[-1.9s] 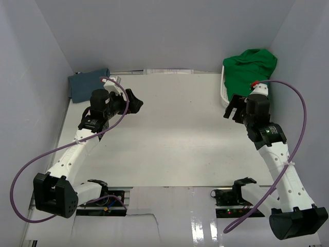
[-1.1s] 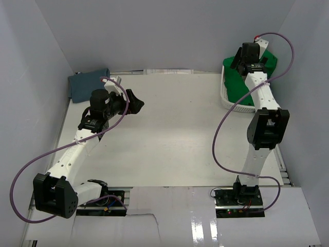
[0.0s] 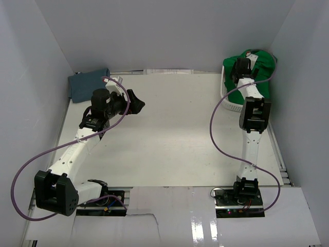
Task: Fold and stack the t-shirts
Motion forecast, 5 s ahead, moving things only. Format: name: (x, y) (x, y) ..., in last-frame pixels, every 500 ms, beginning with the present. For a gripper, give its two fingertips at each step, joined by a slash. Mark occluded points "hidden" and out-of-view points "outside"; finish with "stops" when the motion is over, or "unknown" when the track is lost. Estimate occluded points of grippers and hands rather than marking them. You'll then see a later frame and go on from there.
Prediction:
green t-shirt: (248, 76) (250, 75) (246, 73) (231, 67) (207, 67) (215, 87) (205, 84) (198, 81) (196, 82) (198, 79) (213, 71)
red t-shirt: hidden (244, 78) (241, 74) (225, 71) (190, 84) (211, 104) (202, 102) (195, 101) (196, 103) (195, 103) (204, 100)
white laundry basket: (244, 86) (244, 86) (240, 87) (229, 90) (214, 97) stops
robot's left gripper: (131, 103)/(144, 103) (131, 103)/(144, 103) (131, 104)/(145, 104) (131, 103)/(144, 103) (130, 103)/(144, 103) (133, 104)/(146, 105) (150, 106)/(159, 105) (182, 103)/(188, 109) (186, 96)/(196, 107) (192, 94)/(192, 94) (186, 95)/(186, 95)
robot's right gripper: (237, 77)/(250, 82) (242, 81)/(249, 83) (244, 81)/(244, 81) (224, 47)/(224, 47) (217, 48)/(217, 48) (215, 69)/(215, 69) (208, 61)/(208, 61) (198, 62)/(198, 62) (194, 62)/(194, 62) (196, 61)/(196, 61) (221, 49)/(221, 49)

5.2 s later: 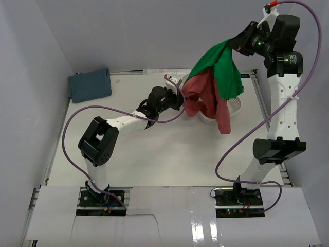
green t-shirt: (219, 68) (227, 68) (235, 68) (228, 78) (213, 88) (174, 107) (161, 124) (153, 136) stops
red t-shirt: (209, 99) (212, 101) (215, 104) (215, 105) (214, 104) (214, 104) (214, 104) (215, 104) (215, 104) (228, 98) (241, 93)
white laundry basket: (211, 96) (211, 96) (211, 96) (211, 96) (211, 96) (211, 96) (211, 96) (212, 96) (213, 95) (226, 91) (240, 86)
robot's left gripper: (186, 98)/(186, 98) (186, 100)/(186, 100) (201, 83)/(202, 83) (192, 84)/(205, 87) (134, 71)/(148, 65) (113, 77)/(130, 72) (101, 89)/(116, 81) (103, 97)/(118, 89) stops
robot's right gripper: (227, 42)/(227, 42) (245, 29)/(245, 29) (246, 28)/(246, 28) (245, 28)/(245, 28) (215, 54)/(215, 54) (171, 78)/(171, 78) (147, 99)/(157, 93) (165, 101)/(178, 96) (183, 106)/(184, 106) (203, 104)/(203, 104) (209, 95)/(210, 95)

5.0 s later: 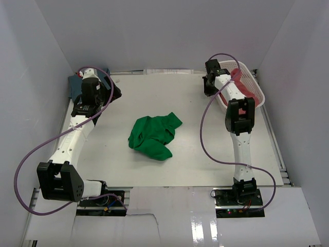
green t-shirt: (153, 136) (153, 136) (153, 136) (153, 136) (153, 136) (152, 137) (148, 142) (140, 152) (140, 150) (141, 149) (149, 150)
red t-shirt: (240, 93) (246, 92) (252, 91) stops
white laundry basket: (239, 86) (246, 86) (253, 85) stops
robot's left gripper: (104, 97)/(119, 90) (105, 97)/(119, 90) (108, 97)/(122, 91) (108, 105)/(122, 99) (113, 112)/(126, 108) stops
robot's right gripper: (209, 96)/(209, 96) (225, 87)/(226, 88) (217, 86)/(219, 86) (168, 123)/(181, 119) (162, 143)/(175, 137) (154, 142)/(167, 137) (149, 149)/(149, 149) (134, 156)/(143, 150) (149, 147)/(161, 142) (164, 155)/(175, 153) (163, 159)/(164, 159)

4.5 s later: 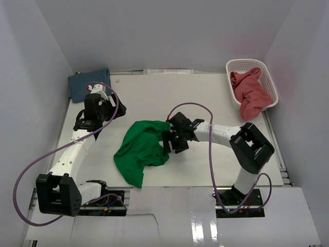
green t-shirt: (141, 149) (149, 150) (158, 152) (166, 153) (168, 154) (168, 154) (168, 154) (168, 154) (160, 150) (157, 135) (165, 95)
robot's left gripper: (112, 112)/(126, 108) (112, 112)/(126, 108) (114, 115)/(128, 111) (125, 109)/(138, 106) (155, 103)/(167, 105) (187, 105)/(196, 112) (188, 122)/(197, 129) (190, 121)/(190, 121) (142, 100)/(142, 100) (123, 92)/(123, 92) (115, 56)/(115, 56)
robot's right gripper: (164, 155)/(175, 153) (164, 159)/(164, 159) (189, 151)/(189, 151) (199, 176)/(199, 176) (198, 184)/(198, 184) (197, 184)/(197, 184) (197, 183)/(197, 183) (196, 182)/(196, 182) (199, 179)/(199, 179) (201, 155)/(201, 155) (209, 89)/(209, 89)

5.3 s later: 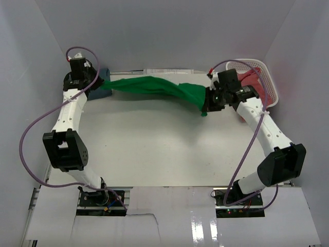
green t-shirt: (160, 89) (162, 120) (162, 133) (162, 133) (162, 133) (162, 133) (162, 132) (165, 126) (167, 120) (169, 117) (169, 116)
robot's left gripper: (104, 81)/(104, 81) (104, 115)/(113, 108) (97, 109)/(109, 101) (98, 115)/(110, 108) (98, 114)/(110, 107) (98, 114)/(110, 107) (99, 116)/(111, 109) (107, 127)/(117, 121) (114, 126)/(114, 126) (100, 127)/(111, 121) (102, 123)/(113, 117)
robot's right gripper: (203, 111)/(203, 111) (194, 160)/(204, 159) (192, 135)/(199, 135) (190, 136)/(196, 136) (194, 136)/(200, 137) (194, 136)/(199, 137) (195, 135)/(195, 135) (196, 120)/(196, 120) (202, 116)/(202, 116) (203, 109)/(203, 109) (202, 109)/(202, 109)

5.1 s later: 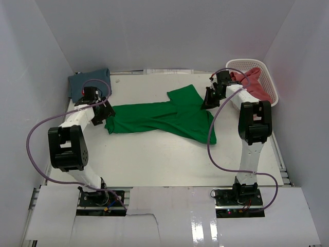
green t-shirt: (169, 116) (169, 117) (169, 117) (168, 117) (166, 97) (160, 119) (159, 122) (158, 124) stops
robot's left gripper: (103, 122)/(114, 115) (110, 119)/(118, 114) (108, 122)/(116, 116) (111, 121)/(112, 120) (108, 98)/(108, 98) (108, 107)/(108, 107) (109, 120)/(109, 120) stops
robot's right gripper: (202, 109)/(202, 109) (202, 110)/(202, 110) (202, 110)/(202, 110) (201, 111)/(201, 111) (198, 83)/(198, 83) (198, 102)/(198, 102) (195, 113)/(200, 113) (195, 113)/(197, 113) (195, 108)/(195, 108) (193, 111)/(196, 112) (195, 116)/(195, 116)

